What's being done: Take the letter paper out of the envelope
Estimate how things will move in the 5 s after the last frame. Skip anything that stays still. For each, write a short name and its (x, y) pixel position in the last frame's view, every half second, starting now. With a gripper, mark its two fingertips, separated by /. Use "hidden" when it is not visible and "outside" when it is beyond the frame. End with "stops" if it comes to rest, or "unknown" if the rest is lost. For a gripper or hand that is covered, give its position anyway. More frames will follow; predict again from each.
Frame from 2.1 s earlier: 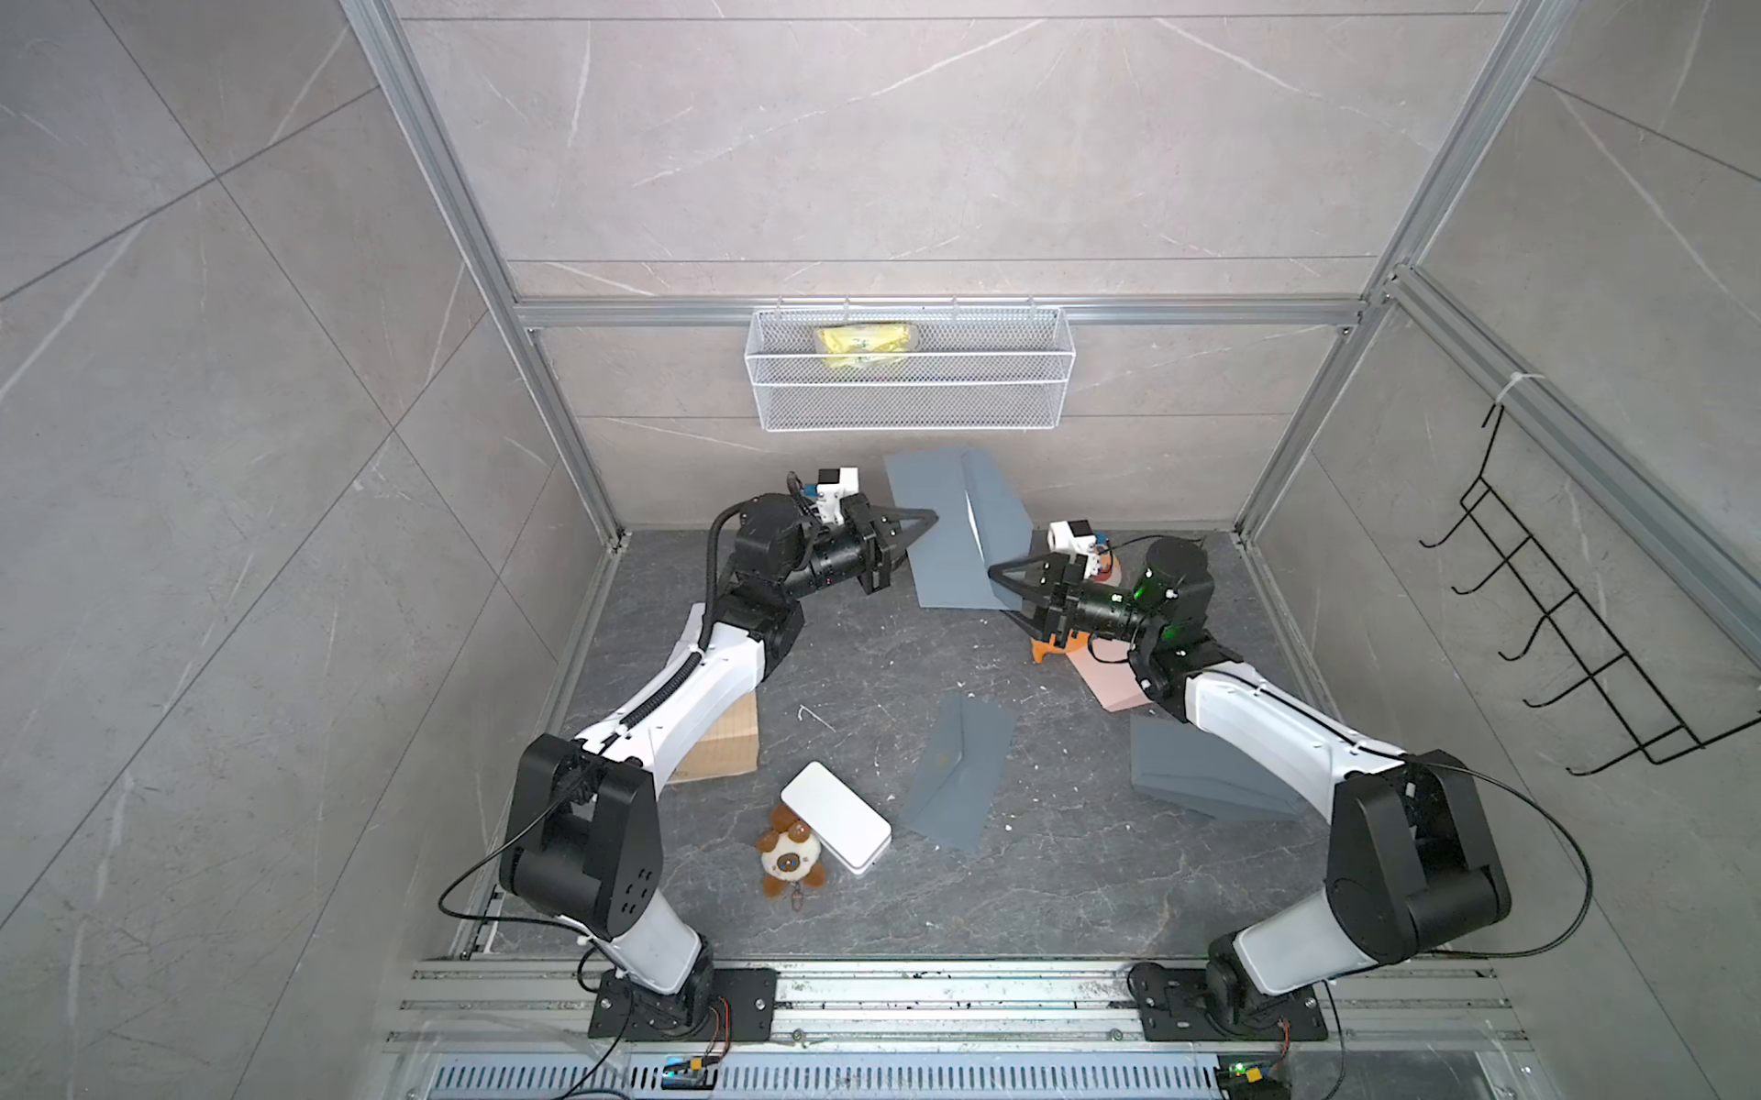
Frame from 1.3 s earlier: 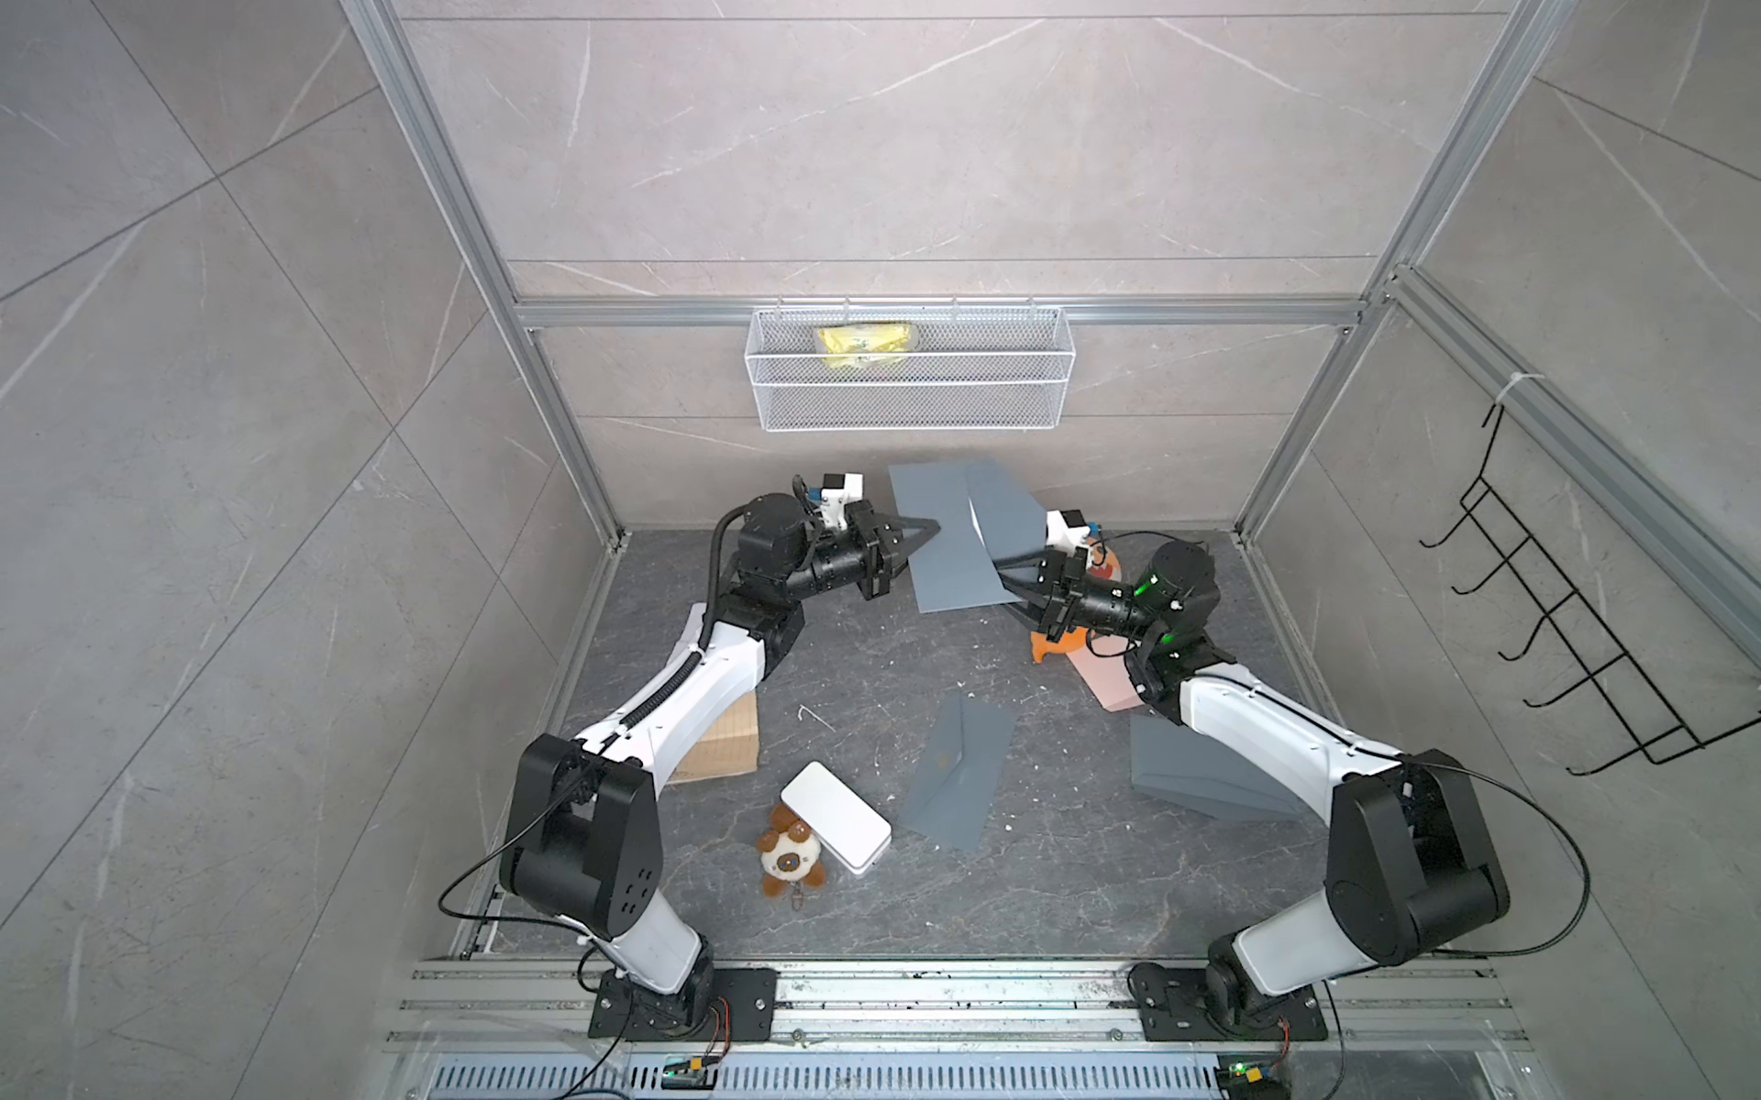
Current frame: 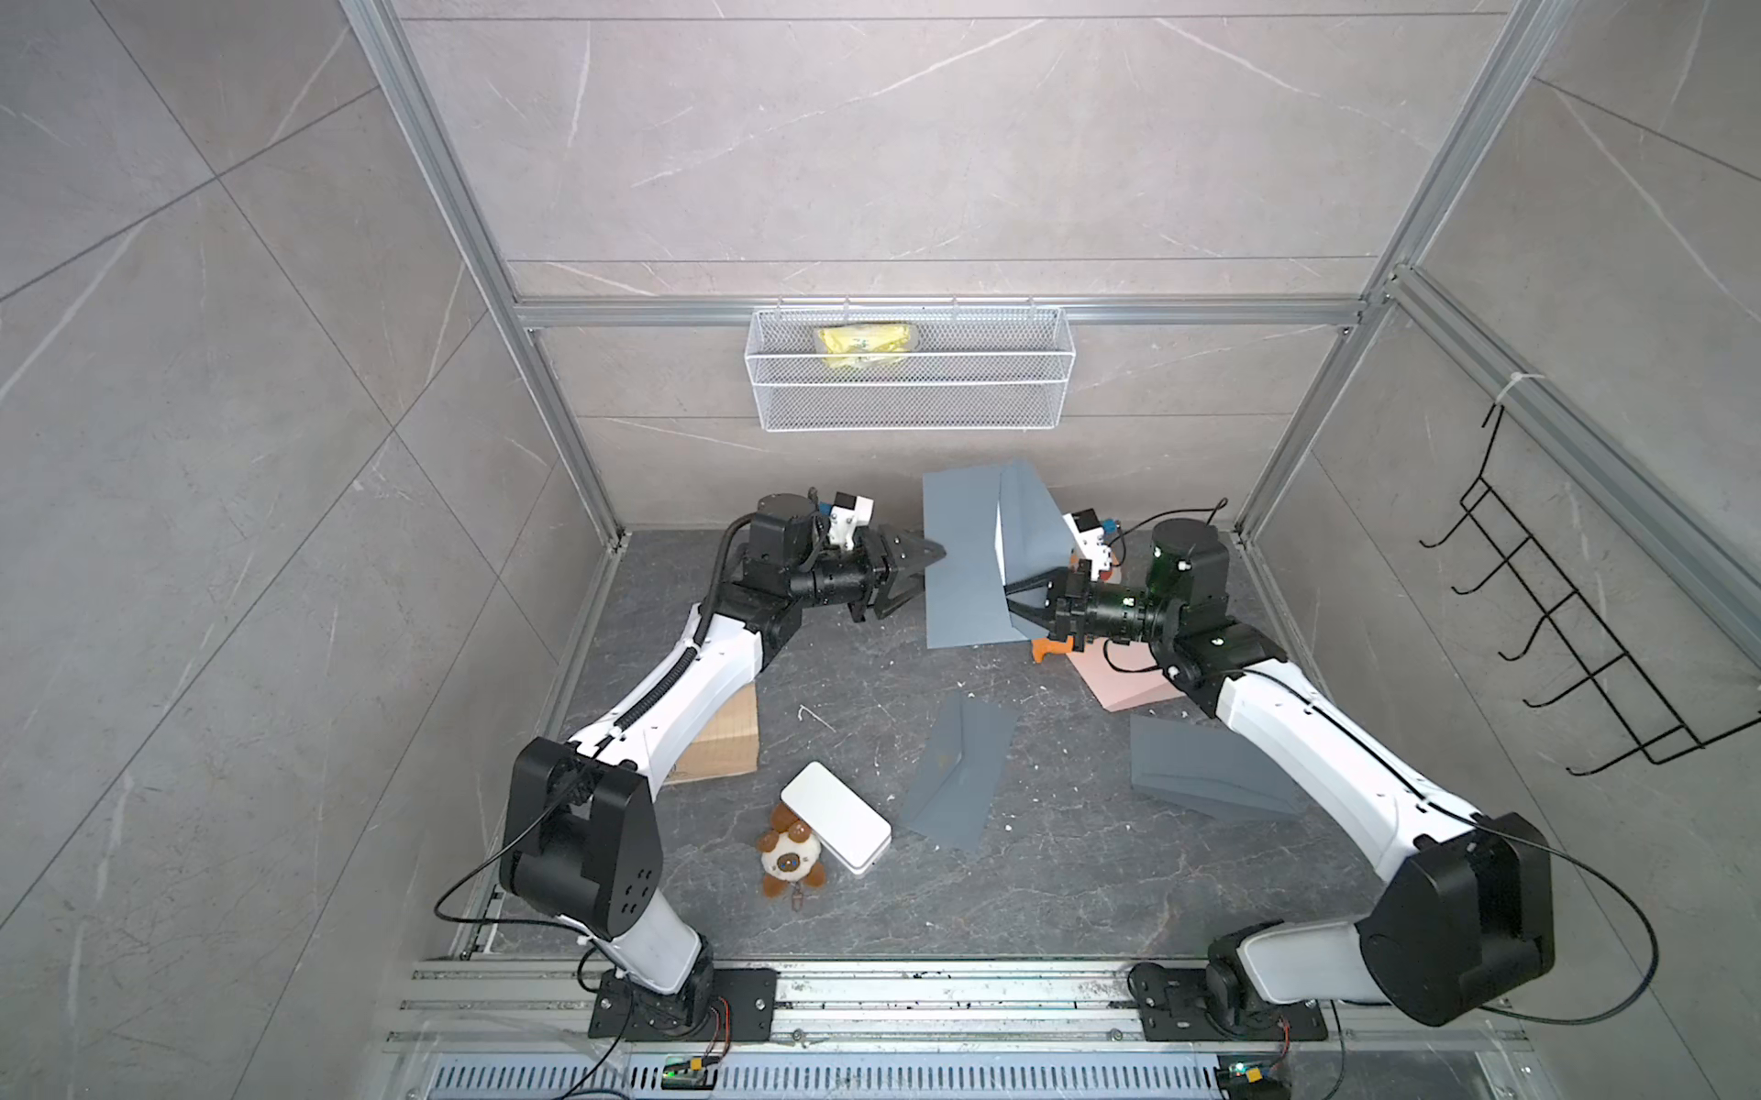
grey envelope: (993, 555) (996, 583) (993, 586) (989, 587) (982, 593) (982, 602) (981, 612) (975, 621) stops
white letter paper with blue border: (982, 550) (985, 572) (991, 580) (989, 584) (984, 587) (980, 594) (976, 600) (969, 607) (963, 610) stops
robot's left gripper: (928, 578)/(940, 553) (945, 549)/(956, 533) (996, 550)/(1002, 543) (994, 562)/(1001, 555) (990, 570)/(1001, 561) (975, 575)/(988, 568) (958, 586)/(975, 578) (956, 586)/(966, 581) (950, 582)/(950, 582) stops
robot's right gripper: (993, 597)/(993, 598) (1002, 632)/(1004, 632) (1008, 633)/(1009, 633) (1008, 633)/(1010, 632) (1004, 640)/(1006, 639) (1001, 643)/(1003, 642) (999, 645)/(1001, 644) (991, 651)/(993, 650) (984, 651)/(985, 650) stops

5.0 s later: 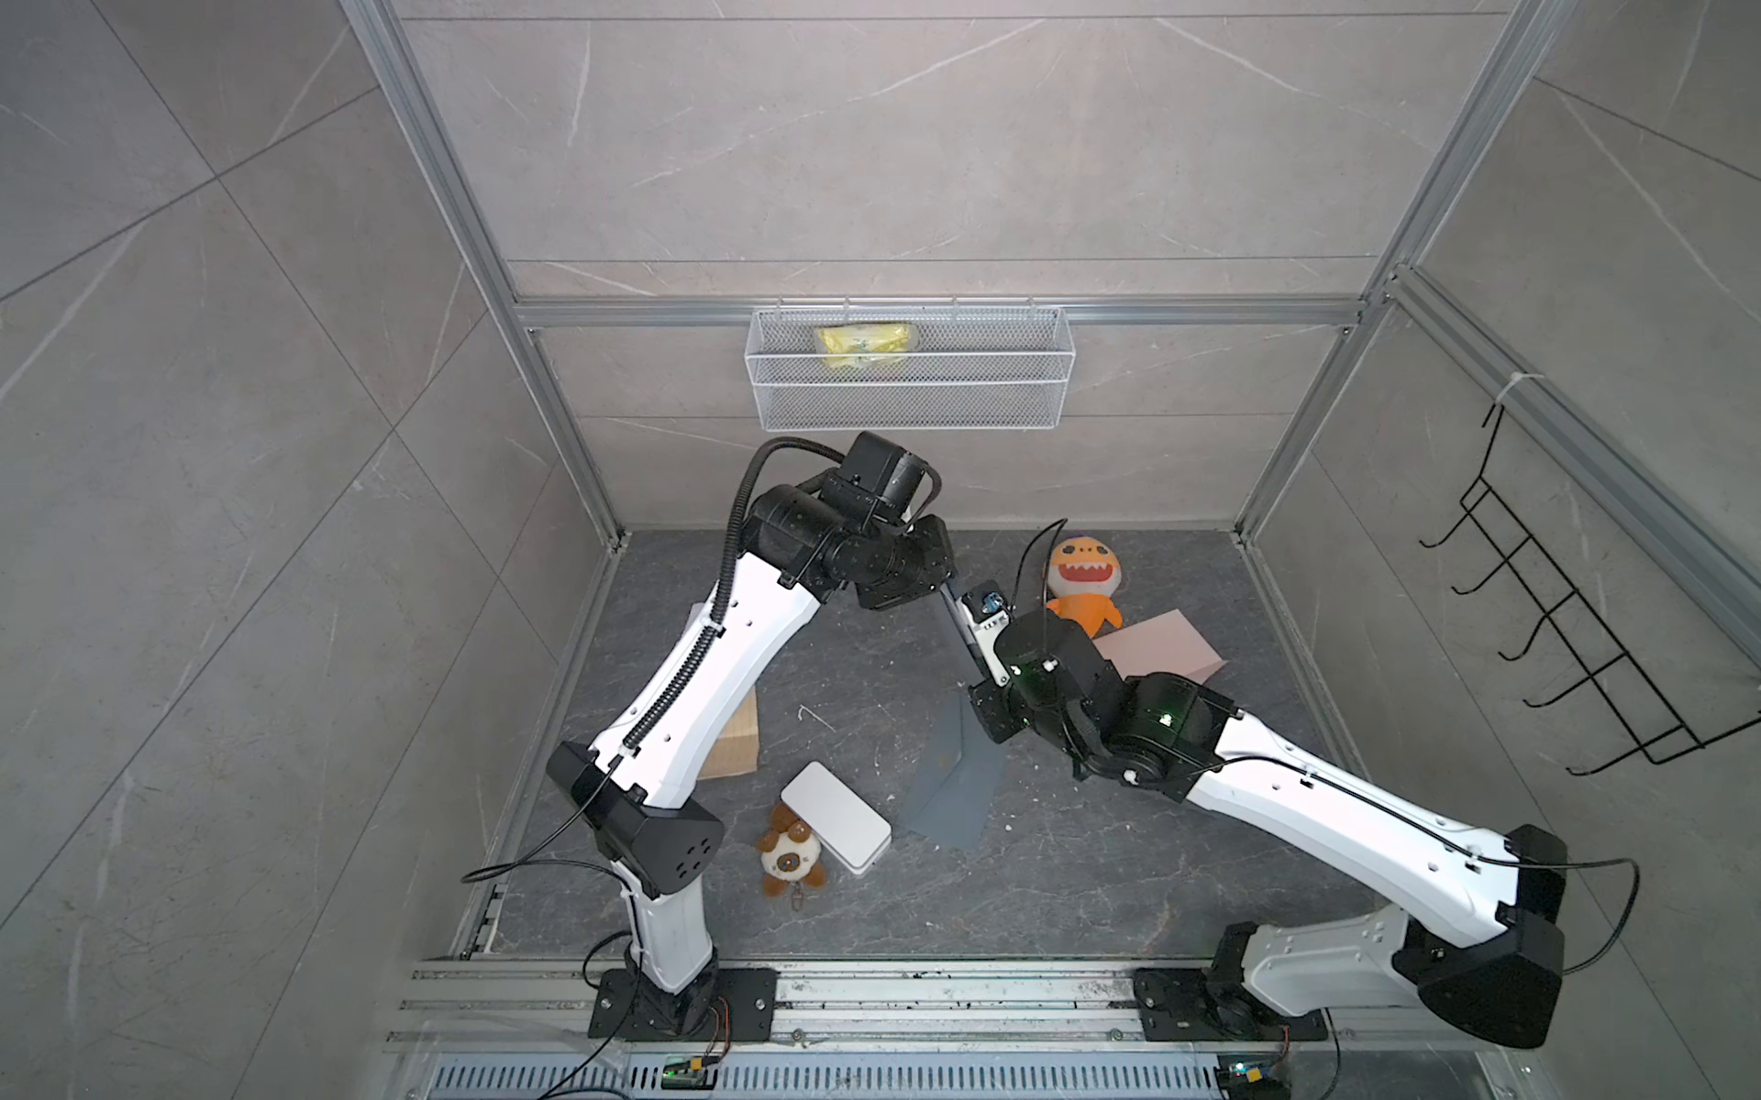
grey envelope: (969, 627) (969, 629) (991, 623) (1054, 677) (1047, 761) (1046, 784) stops
white letter paper with blue border: (955, 608) (964, 581) (997, 532) (969, 536) (971, 578) (967, 586) (941, 568) (944, 558) (950, 553) (958, 551) (967, 548)
robot's left gripper: (941, 574)/(941, 574) (963, 559)/(963, 559) (981, 512)/(981, 512) (943, 552)/(944, 552) (950, 578)/(950, 578) (944, 577)/(944, 577) (914, 556)/(914, 556) (917, 547)/(917, 547) (923, 546)/(924, 545) (930, 555)/(931, 555) (943, 546)/(943, 545)
robot's right gripper: (979, 663)/(980, 662) (991, 663)/(992, 662) (1008, 666)/(1009, 665) (1072, 748)/(1073, 749) (1077, 809)/(1095, 819) (1095, 791)/(1128, 805) (1048, 633)/(1087, 655) (992, 559)/(1006, 592) (987, 540)/(992, 569) (982, 533)/(983, 561) (970, 533)/(970, 554)

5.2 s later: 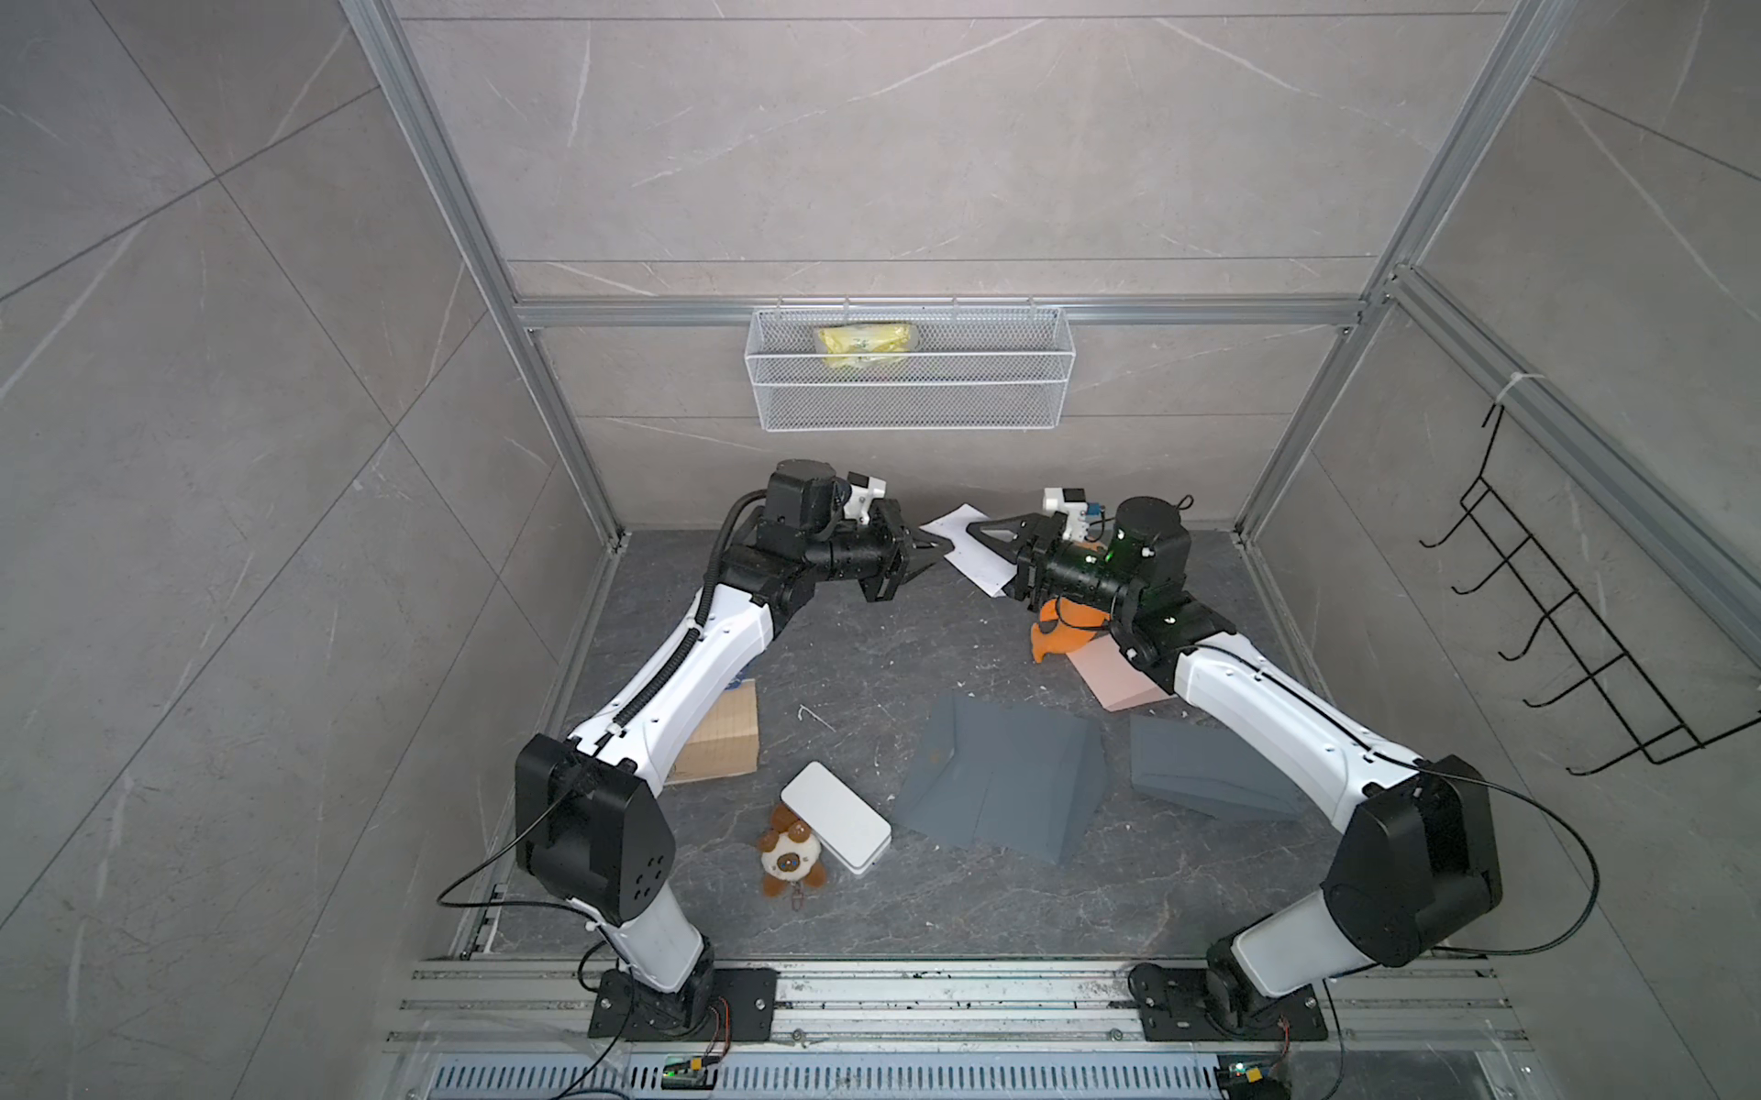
white letter paper with blue border: (971, 547) (980, 544) (974, 569) (952, 599) (943, 602) (937, 603) (930, 605) (922, 602) (915, 587) (882, 601) (855, 605)
robot's left gripper: (949, 546)/(949, 546) (947, 549)/(952, 539) (891, 571)/(904, 524) (892, 622)/(904, 569) (909, 611)/(915, 576) (914, 603)/(917, 584) (916, 598)/(917, 592) (914, 580)/(914, 580) (891, 549)/(891, 549) (866, 563)/(867, 563) (835, 588)/(835, 588)
robot's right gripper: (967, 528)/(967, 547) (968, 544)/(969, 545) (972, 573)/(973, 572) (940, 610)/(941, 608) (927, 617)/(927, 615) (922, 614)/(923, 612) (922, 613)/(923, 611) (919, 651)/(939, 607) (964, 663)/(1005, 634) (981, 649)/(1014, 646) (983, 659)/(1016, 660)

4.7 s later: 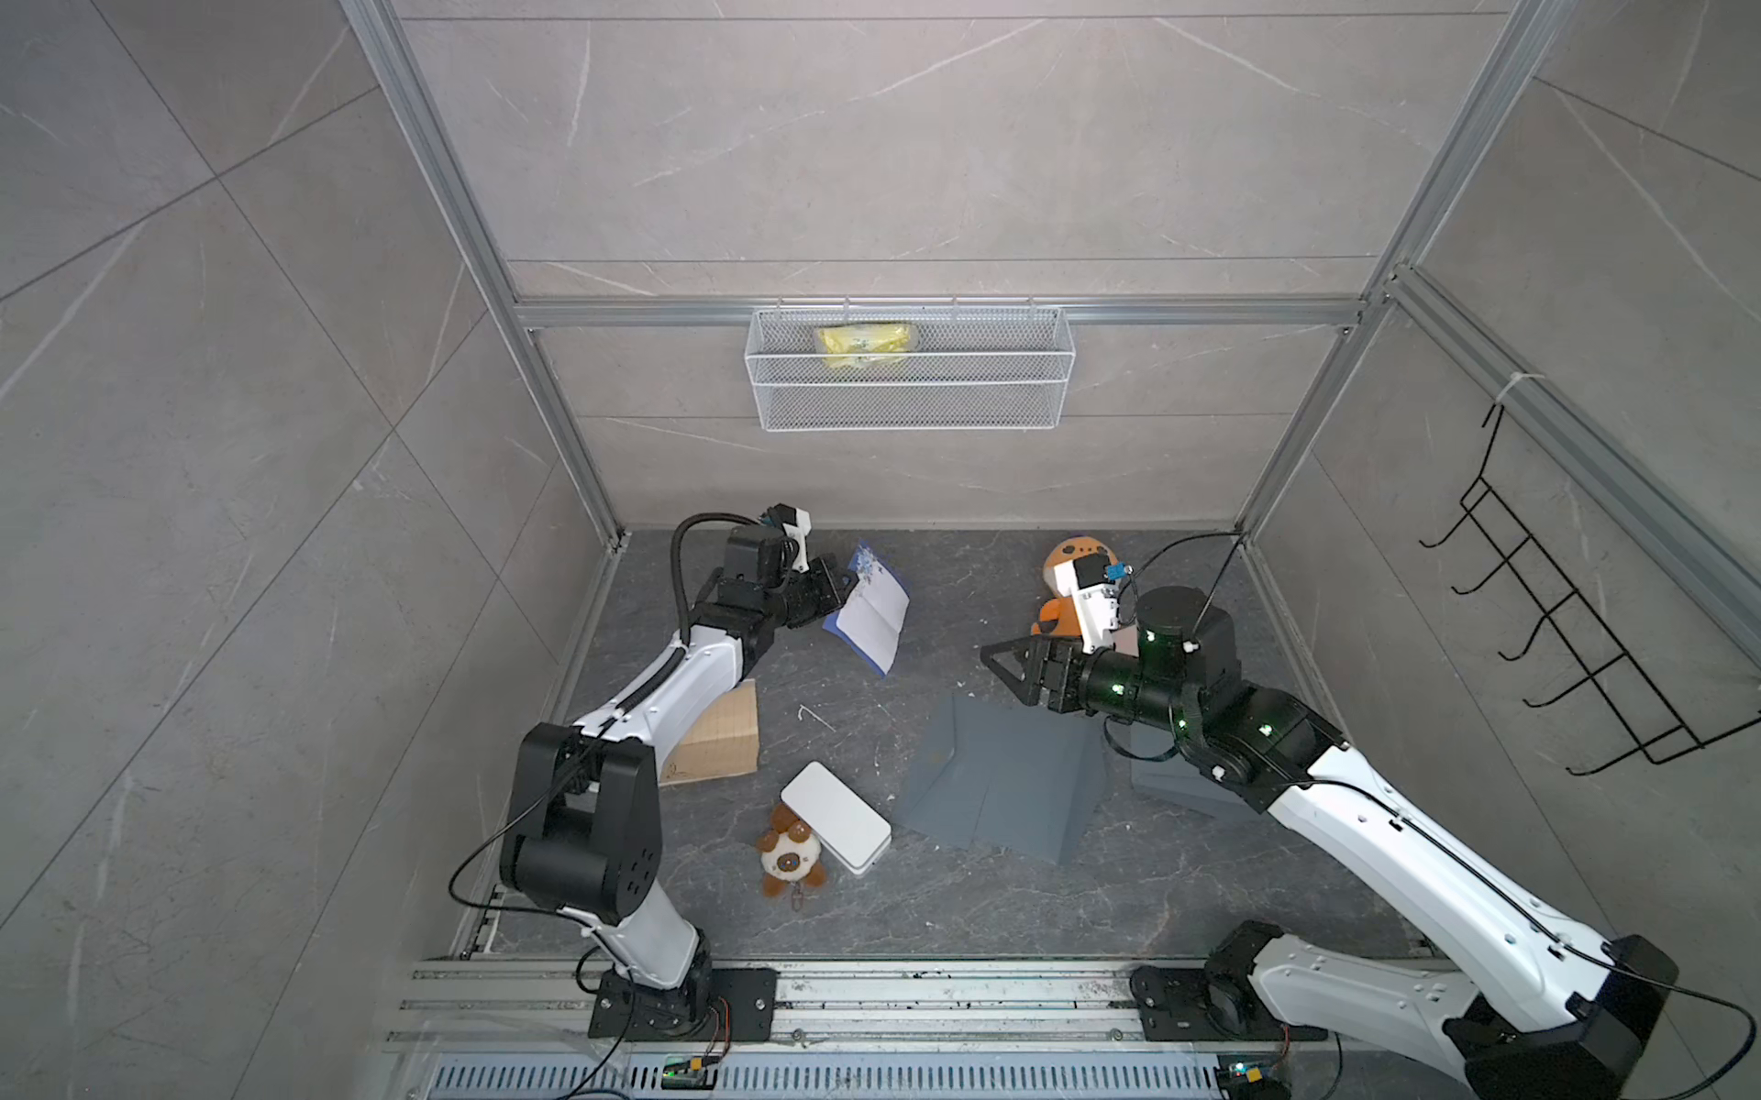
white letter paper with blue border: (867, 608) (847, 604) (838, 607) stops
grey envelope: (955, 773) (955, 773) (955, 773) (955, 773) (955, 773) (955, 773) (955, 773) (952, 769) (948, 757) (935, 713) (917, 636)
robot's left gripper: (855, 575)/(855, 575) (826, 580)/(826, 580) (814, 591)/(814, 591) (802, 597)/(810, 592) (792, 600)/(815, 587) (779, 595)/(817, 573) (853, 672)/(893, 649) (858, 757)/(896, 732) (859, 760)/(895, 735) (867, 722)/(905, 695) (843, 615)/(878, 570)
robot's right gripper: (982, 653)/(1015, 652) (981, 663)/(1015, 665) (987, 668)/(1023, 672) (993, 675)/(1029, 679) (989, 677)/(1026, 681) (981, 684)/(1015, 697) (951, 742)/(975, 758) (930, 753)/(945, 767) (927, 751)/(930, 754) (923, 701)/(925, 702) (943, 636)/(945, 635)

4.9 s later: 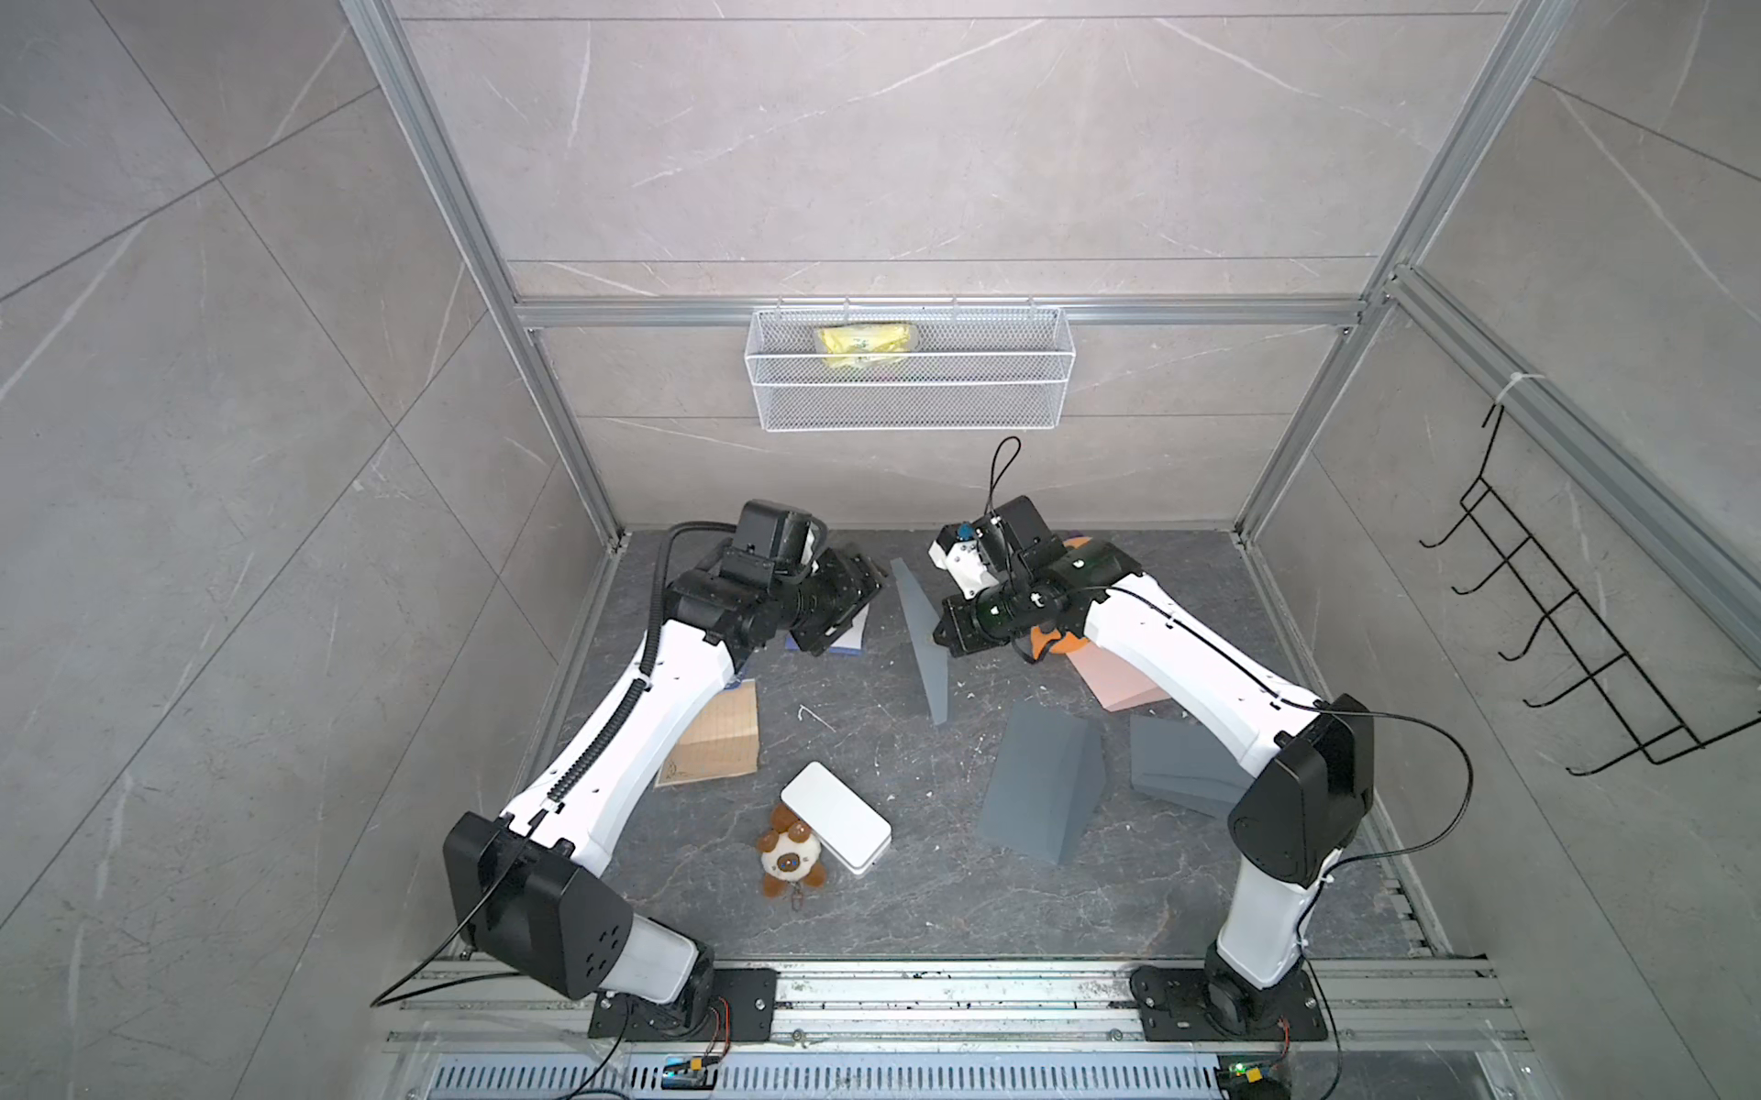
grey envelope: (922, 638) (899, 628) (877, 628) (865, 618) (865, 577) (869, 558) (885, 558) (891, 560) (913, 552) (933, 566) (928, 587)
robot's left gripper: (853, 617)/(889, 576) (834, 626)/(861, 572) (815, 644)/(828, 611) (818, 609)/(818, 609) (793, 555)/(793, 555) (826, 540)/(826, 540) (841, 541)/(841, 541) (839, 539)/(839, 539) (823, 562)/(852, 536) (833, 578)/(873, 564) (851, 604)/(881, 591)
robot's right gripper: (937, 638)/(938, 638) (937, 648)/(938, 647) (916, 652)/(916, 650) (919, 647)/(919, 646) (922, 629)/(996, 601) (903, 576)/(927, 638) (876, 583)/(887, 629) (882, 605)/(883, 606) (916, 601)/(917, 602) (971, 620)/(972, 621) (955, 632)/(955, 632)

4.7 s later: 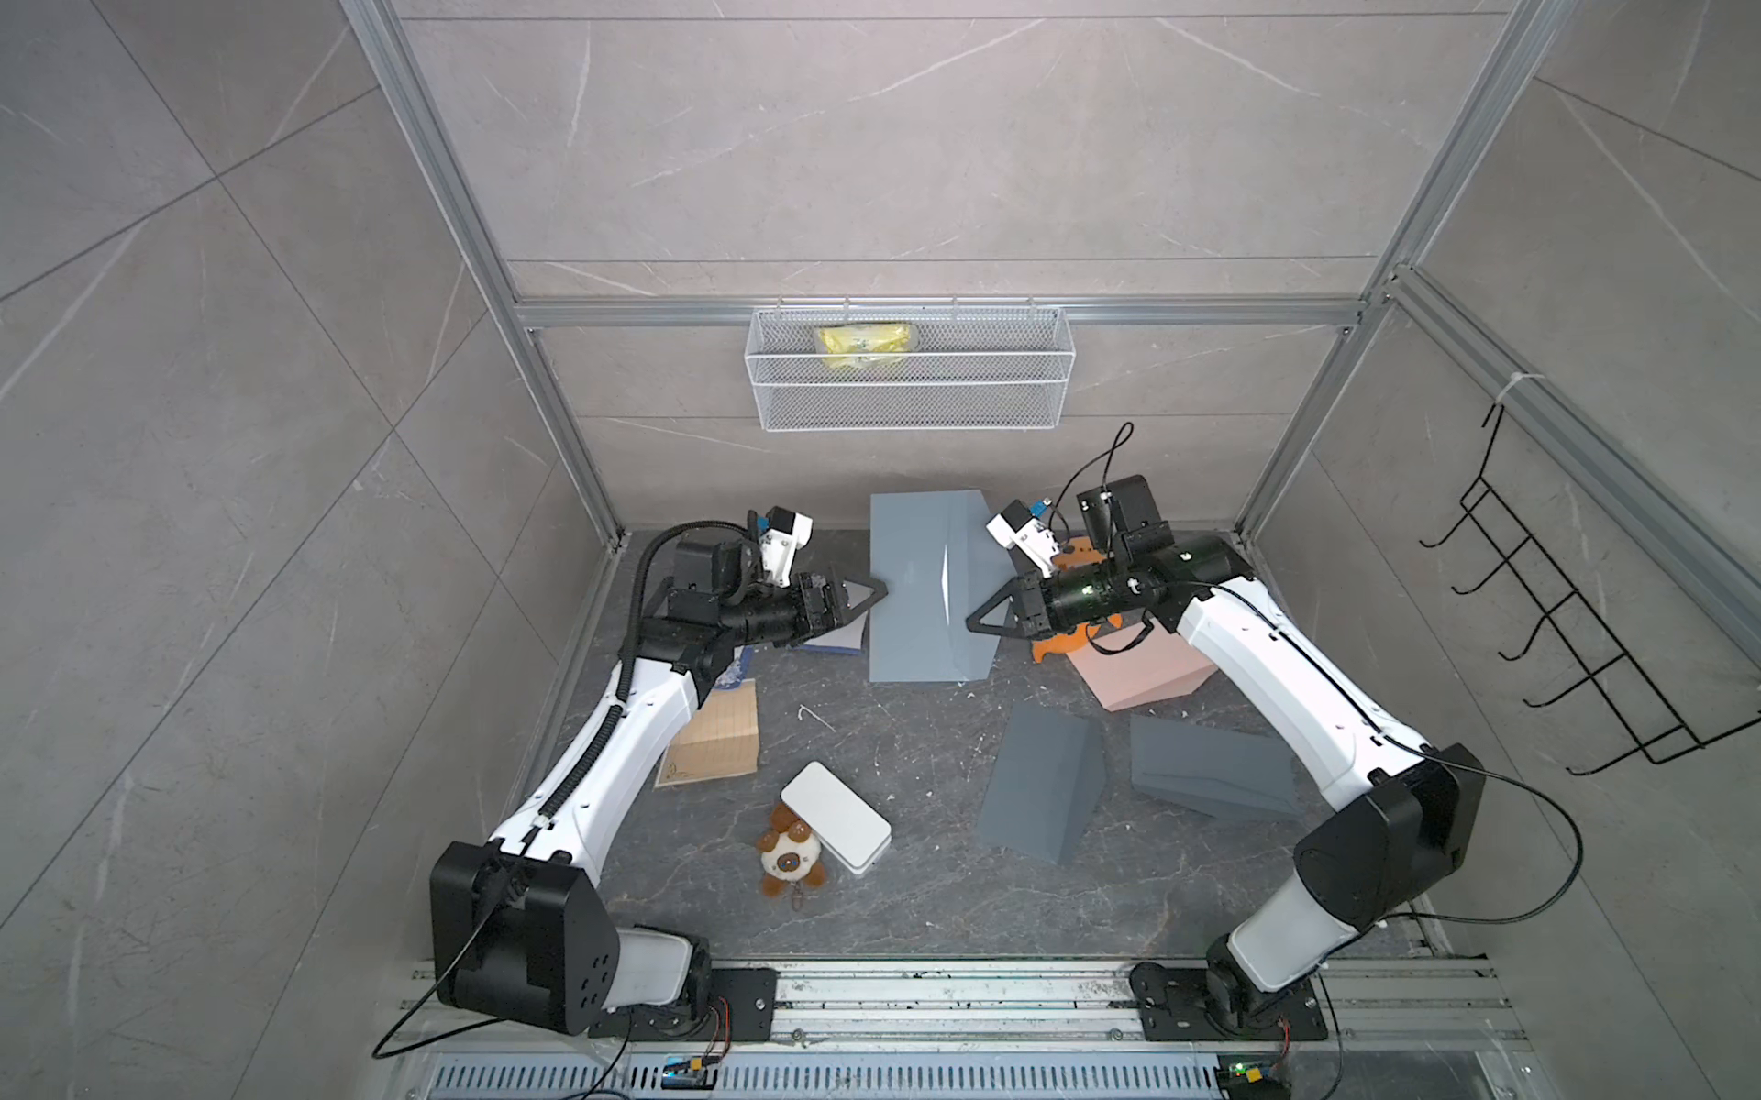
grey envelope: (935, 586) (921, 588) (913, 581) (909, 570) (904, 552) (913, 545) (914, 540) (914, 539) (928, 544) (964, 552) (955, 551)
robot's left gripper: (846, 606)/(882, 592) (862, 600)/(876, 591) (868, 579)/(877, 571) (875, 563)/(875, 563) (877, 538)/(877, 537) (884, 533)/(884, 532) (883, 528)/(883, 528) (884, 528)/(884, 528) (882, 546)/(886, 524) (856, 540)/(871, 517) (944, 524)/(950, 519)
robot's right gripper: (969, 626)/(970, 626) (948, 627)/(948, 627) (943, 610)/(943, 611) (941, 609)/(941, 609) (951, 584)/(952, 596) (936, 576)/(935, 589) (929, 567)/(926, 581) (928, 565)/(928, 566) (935, 566)/(935, 567) (981, 582)/(982, 582) (964, 589)/(965, 588)

